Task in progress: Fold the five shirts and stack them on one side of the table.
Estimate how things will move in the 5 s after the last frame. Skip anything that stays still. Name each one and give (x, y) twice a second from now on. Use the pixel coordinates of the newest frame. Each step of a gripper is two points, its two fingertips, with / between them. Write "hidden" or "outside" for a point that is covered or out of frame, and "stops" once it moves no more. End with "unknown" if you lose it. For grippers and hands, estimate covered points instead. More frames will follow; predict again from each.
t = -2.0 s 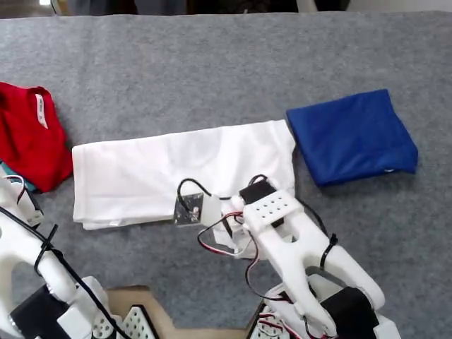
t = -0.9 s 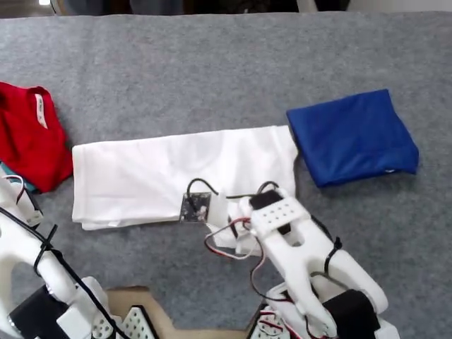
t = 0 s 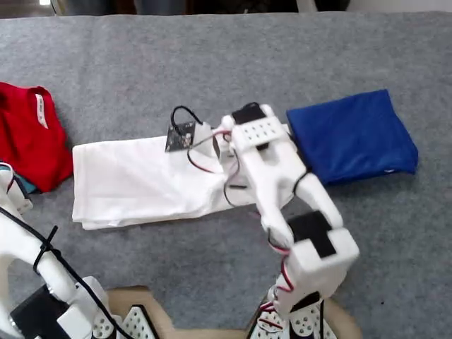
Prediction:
left gripper: (30, 210)/(25, 215) (30, 210)/(25, 215) (30, 210)/(25, 215) (30, 210)/(25, 215) (30, 210)/(25, 215) (30, 210)/(25, 215) (33, 206)/(27, 211) (50, 185)/(40, 195) (78, 182)/(63, 189) (89, 184)/(73, 190) (94, 182)/(81, 188)
right gripper: (224, 177)/(227, 179) (223, 159)/(227, 163) (240, 137)/(237, 144) (258, 141)/(251, 149) (253, 156)/(246, 162) (232, 166)/(225, 172) (223, 168)/(217, 173) (264, 134)/(256, 142) (261, 119)/(253, 128) (258, 117)/(251, 126) (263, 117)/(256, 125)

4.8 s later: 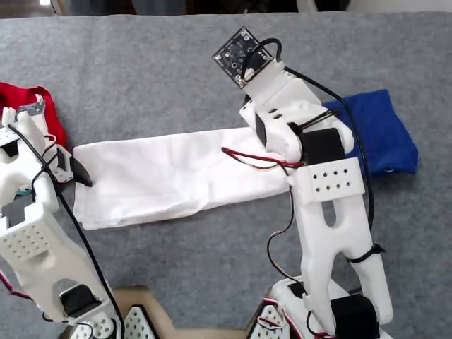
white shirt: (181, 174) (184, 174) (187, 173) (193, 172) (211, 169) (230, 166) (241, 164) stops
left gripper: (92, 186)/(78, 192) (97, 176)/(86, 181) (102, 167)/(94, 170) (117, 159)/(112, 161) (174, 156)/(170, 158) (231, 153)/(227, 155) (266, 140)/(257, 143) (238, 114)/(220, 119) (123, 109)/(107, 113) (109, 161)/(95, 164) (95, 213)/(83, 216)
right gripper: (258, 117)/(251, 126) (270, 116)/(263, 125) (283, 115)/(275, 124) (301, 114)/(294, 123) (343, 114)/(335, 122) (385, 114)/(376, 122) (407, 113)/(397, 121) (376, 112)/(366, 120) (278, 117)/(265, 128) (261, 121)/(246, 131) (244, 126)/(228, 134)

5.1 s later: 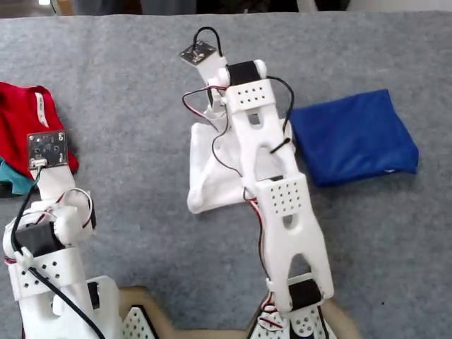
right gripper: (241, 126)/(224, 134) (241, 133)/(229, 140) (242, 135)/(232, 141) (243, 130)/(232, 136) (245, 126)/(232, 131) (243, 129)/(235, 133) (246, 133)/(241, 136) (257, 137)/(251, 142) (256, 135)/(250, 140) (256, 132)/(248, 138) (264, 143)/(257, 149)

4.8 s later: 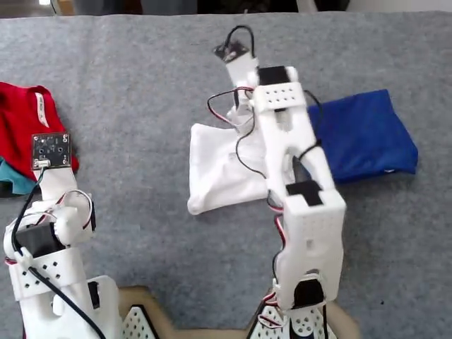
white shirt: (241, 165) (241, 166) (242, 166) (242, 166) (249, 168) (260, 166) (262, 165) (255, 170) (254, 170) (250, 168) (246, 165)
left gripper: (93, 226)/(81, 228) (93, 226)/(81, 228) (93, 226)/(81, 228) (93, 226)/(81, 228) (94, 225)/(83, 228) (121, 201)/(110, 204) (165, 140)/(153, 144) (188, 110)/(176, 114) (214, 135)/(205, 137) (217, 148)/(212, 150) (208, 142)/(202, 143)
right gripper: (256, 131)/(248, 137) (277, 161)/(271, 166) (286, 172)/(280, 176) (275, 153)/(270, 157) (296, 162)/(291, 166) (320, 140)/(314, 144) (315, 138)/(308, 144) (302, 147)/(293, 156) (344, 159)/(335, 167) (369, 170)/(359, 178) (344, 173)/(333, 181)

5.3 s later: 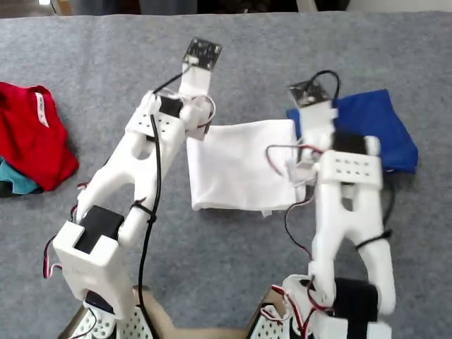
left gripper: (205, 137)/(198, 139) (204, 145)/(198, 147) (203, 160)/(197, 162) (203, 179)/(197, 181) (202, 198)/(196, 200) (205, 197)/(196, 201) (206, 204)/(196, 209) (207, 205)/(200, 209) (201, 174)/(194, 177) (199, 154)/(193, 156) (200, 149)/(194, 151)
right gripper: (310, 173)/(299, 180) (305, 177)/(294, 185) (300, 168)/(290, 175) (296, 150)/(287, 156) (291, 133)/(283, 137) (292, 123)/(282, 128) (294, 118)/(283, 124) (287, 131)/(280, 135) (307, 103)/(298, 108) (312, 121)/(302, 128) (310, 152)/(301, 159)

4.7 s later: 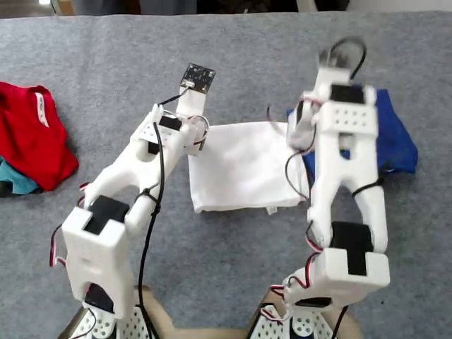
white shirt: (248, 166) (248, 166) (248, 165) (248, 165) (248, 165) (248, 165) (246, 163) (244, 157) (251, 143) (258, 128) (294, 128)
left gripper: (200, 151)/(194, 153) (200, 147)/(195, 149) (201, 143)/(195, 145) (169, 161)/(162, 164) (157, 180)/(150, 183) (153, 194)/(147, 197) (152, 193)/(145, 198) stops
right gripper: (309, 144)/(299, 150) (311, 158)/(302, 165) (314, 172)/(305, 179) (303, 177)/(295, 190) (288, 176)/(286, 194) (276, 175)/(279, 194) (276, 183)/(278, 190) (275, 176)/(277, 181) (279, 151)/(281, 156) (282, 126)/(285, 131) (327, 124)/(329, 129)

